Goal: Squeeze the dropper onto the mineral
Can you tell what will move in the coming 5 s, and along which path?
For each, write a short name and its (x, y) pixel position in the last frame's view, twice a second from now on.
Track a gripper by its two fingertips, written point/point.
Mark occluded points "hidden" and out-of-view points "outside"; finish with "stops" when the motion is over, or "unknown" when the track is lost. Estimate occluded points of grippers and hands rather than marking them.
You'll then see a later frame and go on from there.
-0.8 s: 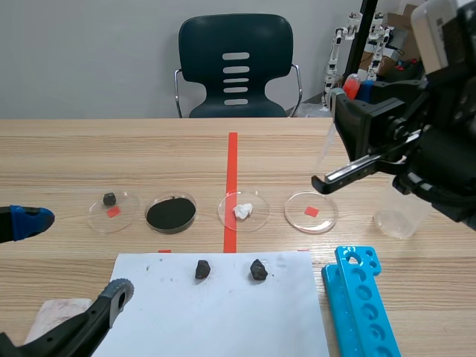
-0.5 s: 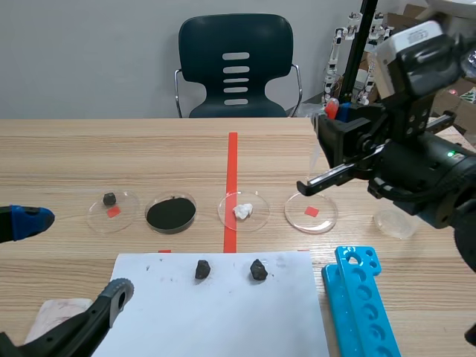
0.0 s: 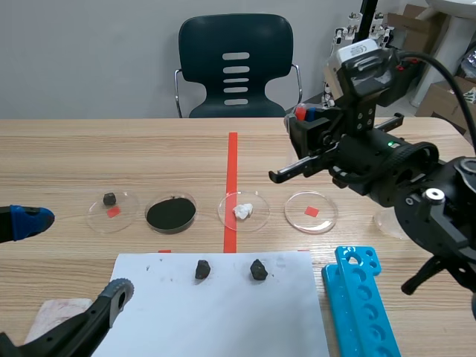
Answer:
clear plastic dropper with red band: (295, 136) (269, 145) (256, 147) (247, 150) (250, 163) (250, 164) (250, 164) (250, 164) (250, 164) (250, 164) (248, 153)
robot's right gripper: (288, 124)/(295, 121) (264, 135)/(270, 132) (252, 131)/(259, 128) (239, 139)/(246, 137) (244, 153)/(250, 150) (244, 153)/(250, 150) (246, 152)/(248, 151) stops

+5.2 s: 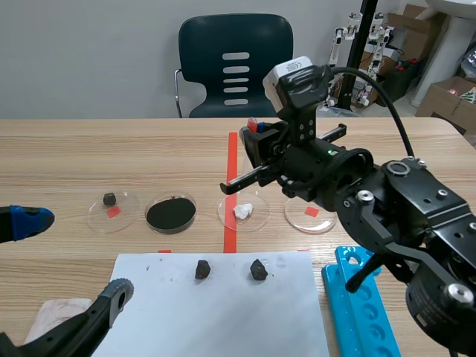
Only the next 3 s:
clear plastic dropper with red band: (248, 148) (271, 146) (321, 138) (340, 144) (355, 149) stops
robot's right gripper: (244, 136)/(246, 135) (268, 131)/(270, 131) (321, 122)/(323, 121) (356, 132)/(359, 131) stops

